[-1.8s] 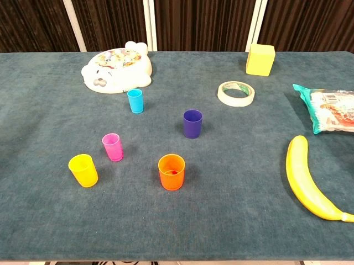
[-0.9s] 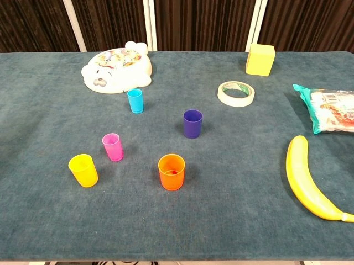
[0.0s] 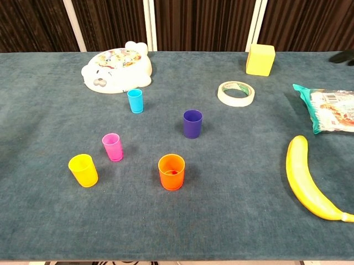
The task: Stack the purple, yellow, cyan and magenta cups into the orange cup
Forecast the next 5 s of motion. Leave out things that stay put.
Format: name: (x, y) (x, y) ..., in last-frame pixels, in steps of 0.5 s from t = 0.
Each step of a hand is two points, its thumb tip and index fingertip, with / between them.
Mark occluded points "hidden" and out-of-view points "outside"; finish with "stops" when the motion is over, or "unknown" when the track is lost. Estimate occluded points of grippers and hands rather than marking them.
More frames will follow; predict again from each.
purple cup: (192, 124) (192, 124) (192, 124) (192, 124) (192, 124) (192, 124) (194, 115) (222, 118) (218, 133) (196, 140) (178, 145)
five-fingered robot hand: (353, 102)/(331, 60) (279, 115)/(256, 73) (222, 125)/(201, 87) (202, 130)/(186, 101) (197, 128)/(186, 109) (194, 126)/(188, 110) (197, 116)/(190, 101) (230, 121)/(214, 102) (228, 138)/(207, 115) (204, 146)/(186, 125) (184, 151)/(169, 131)

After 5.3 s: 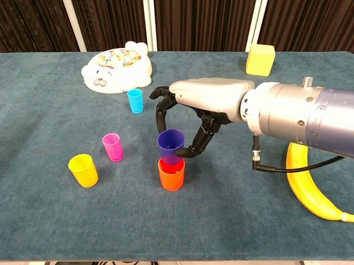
purple cup: (171, 146) (171, 147) (173, 148) (175, 151) (175, 155) (175, 162) (171, 171) stops
five-fingered robot hand: (176, 152)/(163, 133) (177, 153)/(163, 134) (179, 154)/(164, 134) (181, 157)/(166, 137) (181, 161)/(166, 140) (184, 166)/(163, 141) (180, 155)/(147, 113) (150, 139)/(113, 90) (113, 143)/(78, 95) (99, 148)/(72, 108) (94, 155)/(70, 118)

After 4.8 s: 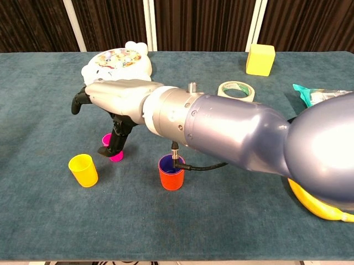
yellow cup: (84, 171) (84, 171) (84, 171) (84, 171) (84, 171) (84, 172) (85, 167) (107, 143) (138, 138) (157, 148) (169, 155)
five-fingered robot hand: (99, 150)/(75, 113) (89, 162)/(66, 127) (89, 172)/(69, 144) (90, 176)/(71, 149) (90, 178)/(74, 155) (89, 180)/(77, 159) (89, 174)/(79, 154) (112, 149)/(101, 129) (144, 144)/(131, 122) (165, 154)/(150, 134) (176, 162)/(161, 142)

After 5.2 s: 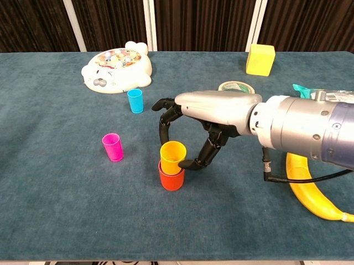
yellow cup: (173, 158) (172, 162) (171, 169) stops
five-fingered robot hand: (180, 164)/(165, 145) (182, 167)/(162, 142) (187, 147)/(161, 109) (194, 102)/(179, 69) (170, 105)/(161, 76) (155, 108)/(148, 80) (144, 108)/(139, 86) (134, 105)/(132, 86) (133, 102)/(132, 86) (131, 101)/(131, 88) (130, 101)/(130, 90)

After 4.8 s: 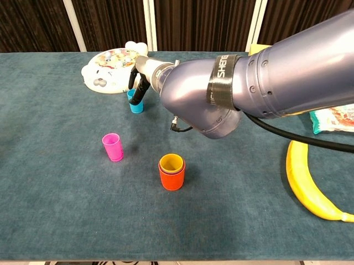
cyan cup: (136, 101) (136, 101) (135, 101) (133, 93) (137, 81) (178, 93) (198, 112) (193, 126) (190, 140) (183, 147) (177, 150)
five-fingered robot hand: (130, 101)/(130, 89) (130, 101)/(131, 91) (129, 100)/(131, 90) (127, 93)/(129, 82) (134, 80)/(130, 67) (178, 93)/(169, 80) (201, 113)/(189, 99) (196, 129)/(184, 114) (192, 144)/(180, 129) (184, 151)/(173, 135) (179, 155)/(167, 139)

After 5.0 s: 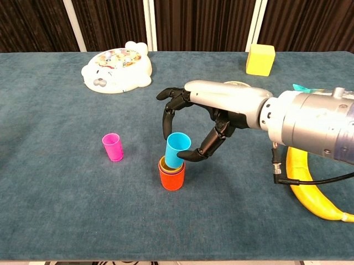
cyan cup: (177, 150) (171, 153) (174, 156) (171, 169) stops
five-fingered robot hand: (179, 155)/(167, 139) (173, 157)/(162, 142) (175, 161)/(164, 145) (175, 162)/(149, 125) (163, 130)/(141, 87) (144, 137)/(129, 102) (131, 147)/(119, 121) (126, 150)/(117, 130) (119, 152)/(111, 133) (111, 150)/(106, 135) (111, 148)/(106, 135)

